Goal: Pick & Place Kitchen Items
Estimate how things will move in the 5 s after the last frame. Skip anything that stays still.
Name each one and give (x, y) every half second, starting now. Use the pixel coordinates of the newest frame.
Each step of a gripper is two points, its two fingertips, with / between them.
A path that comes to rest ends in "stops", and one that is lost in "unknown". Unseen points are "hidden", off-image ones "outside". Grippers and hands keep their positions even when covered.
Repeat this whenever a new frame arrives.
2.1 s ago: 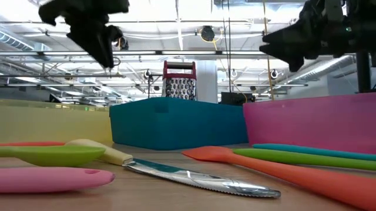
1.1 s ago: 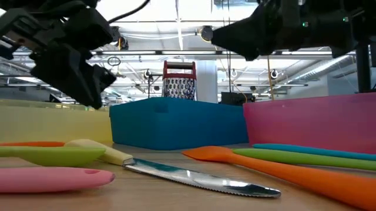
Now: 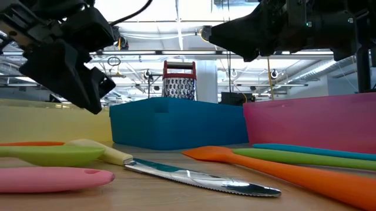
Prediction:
serrated knife with cream handle: (173, 170) (176, 165) (178, 159) (171, 125) (168, 78) (210, 59) (223, 50) (226, 50) (226, 53) (233, 54) (257, 60)
orange silicone spatula: (288, 173) (285, 167) (283, 161) (283, 154) (285, 147) stops
robot's left gripper: (97, 108)/(84, 101) (98, 132)/(71, 132) (92, 151)/(78, 153) (111, 115)/(101, 115) (122, 84)/(114, 83) (154, 66)/(150, 66) (163, 52)/(160, 53) (168, 44)/(165, 44) (171, 38)/(169, 38) (170, 39)/(167, 38) (168, 45)/(164, 45)
robot's right gripper: (208, 36)/(206, 43) (208, 37)/(206, 44) (208, 37)/(207, 44) (208, 38)/(207, 45) (208, 37)/(207, 44) (190, 39)/(190, 44) (187, 48)/(186, 49) (187, 48)/(186, 50) (185, 54)/(185, 54) (189, 59)/(189, 60) (239, 59)/(237, 59)

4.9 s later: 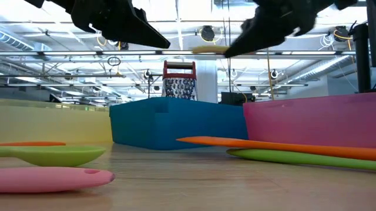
serrated knife with cream handle: (250, 53) (288, 87) hidden hidden hidden hidden hidden hidden hidden hidden hidden
robot's right gripper: (225, 57)/(223, 58) (275, 98)/(270, 97) (296, 124)/(290, 123) (300, 139)/(294, 138) (286, 131)/(278, 128) (264, 81)/(258, 82) outside outside/(214, 18) (280, 96)/(273, 107) (288, 112)/(281, 122) (315, 159)/(301, 160)

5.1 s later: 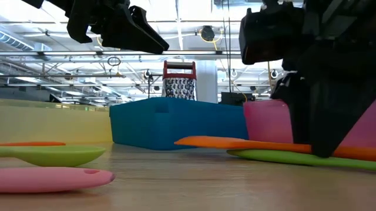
orange silicone spatula: (284, 147) (276, 140) (253, 85) (222, 62) (190, 78) hidden hidden hidden hidden hidden hidden
robot's left gripper: (168, 46)/(162, 49) (166, 49)/(160, 52) (166, 49)/(160, 52) (166, 49)/(160, 54) (147, 56)/(145, 67) (131, 63)/(127, 69) (125, 49)/(119, 47) (113, 47)/(107, 37) (74, 52)/(61, 35) outside outside
robot's right gripper: (313, 159)/(300, 160) (299, 155)/(297, 155) (268, 76)/(267, 78) (229, 74)/(228, 74) (202, 88)/(201, 87) (199, 113)/(197, 112) (197, 111)/(193, 108) (179, 92)/(175, 90) (151, 45)/(149, 46) (149, 39)/(148, 42) (153, 47)/(151, 49)

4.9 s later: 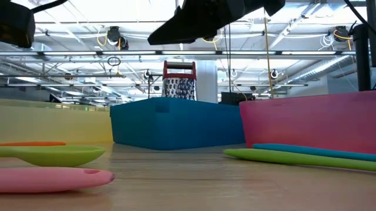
orange silicone spatula: (26, 145) (26, 145) (26, 145) (26, 145) (26, 145) (28, 145) (34, 144) (43, 143) (50, 141) (55, 135) (63, 117)
green silicone spoon: (50, 155) (50, 155) (50, 155) (50, 155) (50, 155) (50, 155) (50, 155) (51, 155) (52, 154) (55, 153) (67, 155)
robot's left gripper: outside outside outside outside outside outside outside outside (0, 144)/outside (4, 137)/outside (39, 116)/(36, 114)
robot's right gripper: (150, 41)/(149, 44) (153, 43)/(152, 45) (153, 41)/(154, 47) (153, 41)/(154, 47) (153, 41)/(154, 47) (153, 41)/(154, 47) (153, 36)/(153, 43) outside (113, 36)/(111, 45) (134, 96)/(130, 97) (141, 103)/(134, 100)

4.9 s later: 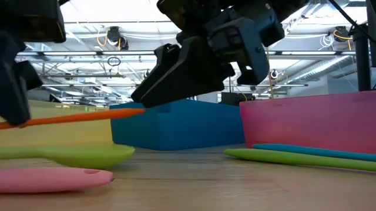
orange silicone spatula: (62, 120) (68, 105) (68, 105) (81, 142) (83, 151) (85, 151) (87, 151) (95, 152) (103, 152) (103, 152) (101, 155)
robot's left gripper: (30, 121)/(26, 119) (69, 104)/(66, 101) (80, 102)/(78, 100) (90, 85)/(88, 81) (73, 113)/(67, 110) (94, 134)/(85, 135) (84, 158)/(81, 160) (104, 149)/(103, 149) (109, 112)/(109, 112) (58, 140)/(46, 137) (38, 150)/(3, 142)
robot's right gripper: (141, 103)/(134, 100) (140, 105)/(134, 100) (134, 98)/(131, 96) (135, 101)/(135, 101) (135, 97)/(134, 96) (172, 96)/(166, 97) (186, 124)/(183, 125) (190, 132)/(187, 132) (192, 139)/(191, 139) (202, 146)/(202, 146) (204, 152)/(204, 152)

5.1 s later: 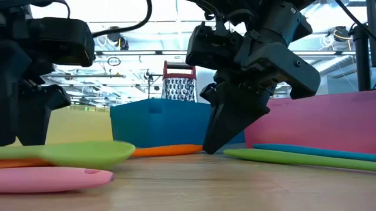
orange silicone spatula: (101, 155) (101, 155) (100, 155) (100, 155) (100, 155) (100, 155) (101, 154) (104, 149) (117, 122) (145, 71) (170, 61)
green silicone spoon: (68, 154) (68, 154) (68, 154) (70, 155) (70, 155) (70, 155) (73, 157) (76, 159) stops
robot's left gripper: (38, 150)/(8, 140) (23, 140)/outside (2, 128)/outside (60, 138)/(42, 130) (37, 143)/(18, 127) (27, 167)/(10, 150) (13, 151)/(0, 140) (20, 146)/(19, 146) (43, 135)/(42, 134) (102, 66)/(102, 65) (146, 73)/(146, 73)
robot's right gripper: (204, 152)/(204, 152) (204, 145)/(204, 145) (194, 139)/(194, 139) (199, 150)/(199, 150) (200, 151)/(200, 151) (199, 151)/(199, 151) (199, 151)/(199, 151) (197, 145)/(197, 145) (202, 68)/(202, 68) (216, 26)/(216, 26) (218, 28)/(218, 28)

